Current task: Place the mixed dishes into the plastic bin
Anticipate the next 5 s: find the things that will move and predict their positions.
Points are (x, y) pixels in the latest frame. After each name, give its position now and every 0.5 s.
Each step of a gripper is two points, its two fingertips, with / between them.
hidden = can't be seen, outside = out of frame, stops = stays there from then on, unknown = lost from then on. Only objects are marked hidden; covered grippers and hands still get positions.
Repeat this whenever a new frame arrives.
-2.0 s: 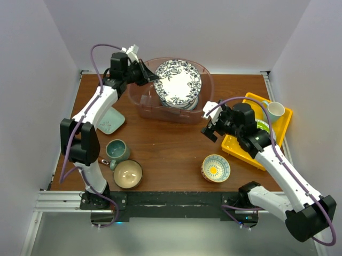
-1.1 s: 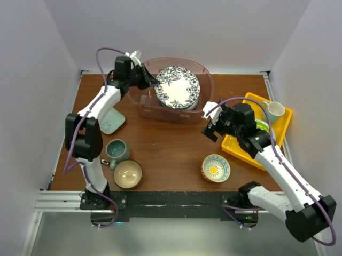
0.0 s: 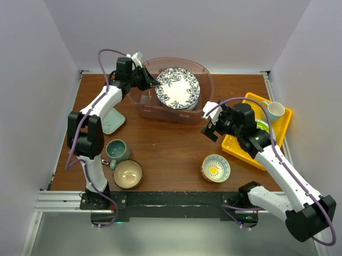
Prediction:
robot's left gripper: (159, 84)/(159, 84) (159, 85)/(159, 84) (159, 86)/(159, 86) (160, 87)/(162, 86) (155, 87)/(166, 84) (147, 71)/(163, 70) (133, 64)/(150, 63) (122, 73)/(141, 74) (112, 92)/(132, 93) (103, 108)/(123, 106) (93, 120)/(106, 109)
robot's right gripper: (204, 129)/(214, 111) (204, 129)/(214, 111) (204, 129)/(214, 111) (204, 129)/(214, 111) (204, 130)/(215, 112) (204, 130)/(214, 112) (202, 133)/(211, 115) (194, 142)/(198, 122) (177, 150)/(175, 129) (163, 158)/(159, 138) (165, 152)/(162, 133)

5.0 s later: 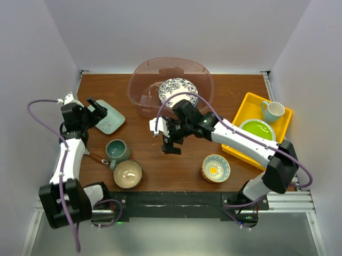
mint green divided dish: (106, 116) (106, 116) (105, 116) (106, 115) (102, 110) (95, 101) (94, 95) (100, 85) (116, 82) (133, 81) (151, 86)
robot's left gripper: (93, 120)/(106, 109) (96, 128)/(104, 119) (97, 127)/(101, 122) (99, 122)/(99, 121) (93, 115)/(93, 115) (85, 108)/(86, 108) (85, 103)/(85, 103) (90, 94)/(90, 94) (105, 89)/(105, 89) (123, 87)/(123, 87) (141, 91)/(141, 91)
robot's right gripper: (165, 152)/(162, 133) (168, 150)/(166, 129) (169, 149)/(167, 129) (171, 147)/(169, 127) (174, 143)/(174, 122) (176, 141)/(176, 120) (178, 138)/(179, 118) (183, 133)/(185, 113) (187, 120)/(193, 99) (193, 100)/(206, 82) (192, 97)/(202, 84)

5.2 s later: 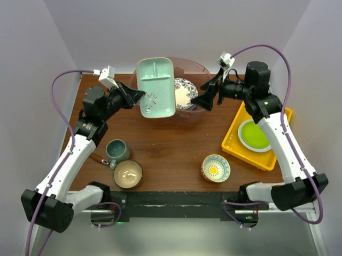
mint green divided dish: (156, 87) (164, 90) (171, 93) (176, 94) (180, 95) (181, 92) (183, 82) (182, 81) (181, 83) (179, 86) (179, 89)
robot's left gripper: (144, 92)/(144, 92) (151, 94)/(151, 94) (157, 95)/(157, 95) (166, 100)/(166, 100) (166, 98)/(168, 98) (146, 83)/(164, 87) (121, 89)/(142, 94) (113, 106)/(134, 110) (112, 107)/(133, 112) stops
robot's right gripper: (191, 100)/(200, 87) (189, 102)/(196, 91) (188, 104)/(195, 95) (186, 100)/(194, 95) (189, 95)/(190, 95) (192, 91)/(192, 90) (192, 82)/(193, 82) (191, 80)/(192, 80) (190, 83)/(191, 83) (188, 84)/(189, 84) (187, 86)/(187, 86)

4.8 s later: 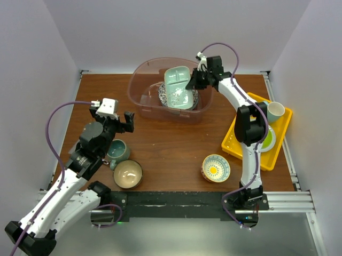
robot's left gripper: (111, 108)/(133, 112) (111, 108)/(132, 112) (110, 108)/(132, 112) (110, 108)/(132, 112) (112, 108)/(133, 112) (114, 108)/(135, 113) (118, 108)/(138, 114) (130, 113)/(148, 120) (144, 120)/(158, 129) (149, 125)/(162, 133) (150, 126)/(163, 134)
robot's right gripper: (187, 87)/(187, 87) (187, 86)/(189, 86) (188, 86)/(191, 86) (187, 85)/(194, 85) (185, 79)/(197, 73) (189, 92)/(201, 80) (193, 106)/(202, 90) (198, 122)/(204, 103) (203, 146)/(203, 125) (212, 152)/(209, 133) (213, 157)/(210, 146)

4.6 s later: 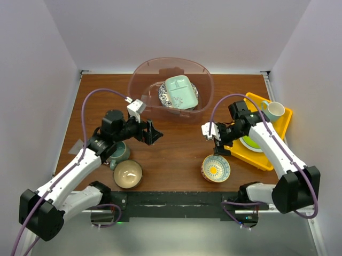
yellow and blue patterned bowl: (216, 168) (216, 168) (216, 168) (215, 166) (212, 158) (204, 152) (199, 150) (195, 148) (193, 147) (192, 146) (191, 146)
robot's left gripper: (150, 126)/(162, 134) (150, 126)/(163, 134) (150, 127)/(163, 135) (150, 127)/(163, 135) (152, 127)/(164, 136) (155, 127)/(166, 135) (157, 125)/(169, 130) (160, 127)/(173, 131) (165, 130)/(179, 134) (173, 134)/(186, 138) (181, 141)/(181, 141)
robot's right gripper: (214, 155)/(210, 137) (213, 157)/(210, 149) (211, 157)/(210, 154) (212, 155)/(212, 155) (209, 146)/(209, 145) (203, 138)/(203, 138) (199, 136)/(199, 136) (196, 135)/(196, 135) stops

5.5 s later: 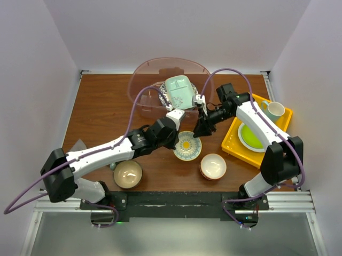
yellow and blue patterned bowl: (187, 146) (184, 142) (179, 138) (177, 129) (175, 119) (173, 108) (172, 94) (171, 86) (173, 80) (175, 75) (177, 67)
robot's left gripper: (177, 139)/(178, 140) (174, 136)/(174, 136) (169, 131)/(169, 131) (164, 125)/(164, 125) (163, 113)/(163, 113) (163, 102)/(164, 102) (162, 89)/(162, 89) (161, 82)/(162, 82) (163, 77)/(163, 77) (165, 74)/(165, 74) (168, 67)/(168, 67)
robot's right gripper: (193, 136)/(193, 132) (200, 141)/(199, 126) (207, 138)/(208, 123) stops

